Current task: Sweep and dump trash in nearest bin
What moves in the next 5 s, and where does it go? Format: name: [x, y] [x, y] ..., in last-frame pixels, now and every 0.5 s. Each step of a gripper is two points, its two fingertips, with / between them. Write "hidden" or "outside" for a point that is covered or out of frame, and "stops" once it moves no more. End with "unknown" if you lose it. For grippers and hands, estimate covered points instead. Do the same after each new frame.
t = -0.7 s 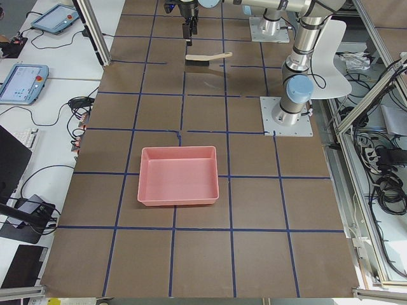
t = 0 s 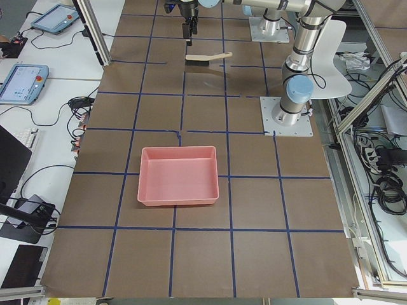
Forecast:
beige dustpan: hidden hidden hidden hidden hidden hidden hidden [144, 9] [142, 18] [141, 27] [144, 34]
robot's left gripper: [190, 46]/[195, 35] [190, 46]/[195, 35] [190, 46]/[195, 35] [190, 45]/[195, 35] [190, 45]/[195, 35] [190, 45]/[195, 35] [189, 44]/[194, 33] [184, 42]/[190, 30] stops
robot's right gripper: outside outside outside outside outside outside outside outside outside [156, 6]/[155, 4] [160, 15]/[160, 13]

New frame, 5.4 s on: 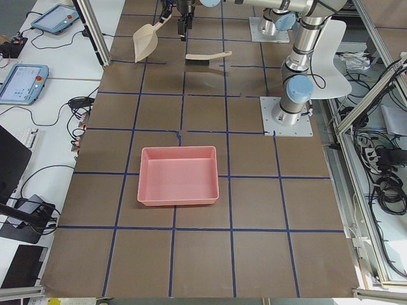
beige dustpan: [147, 40] [149, 48] [149, 50] [149, 51] [148, 52] [147, 54] [147, 55] [149, 57] [151, 59] stops
robot's right gripper: [161, 23]/[161, 20] [163, 31]/[163, 29] [163, 33]/[162, 31] [163, 34]/[163, 32] [163, 36]/[162, 34] [161, 36]/[161, 33] [161, 39]/[161, 36] [161, 40]/[161, 35] [158, 34]/[158, 28] [168, 22]/[169, 13] [191, 3]/outside

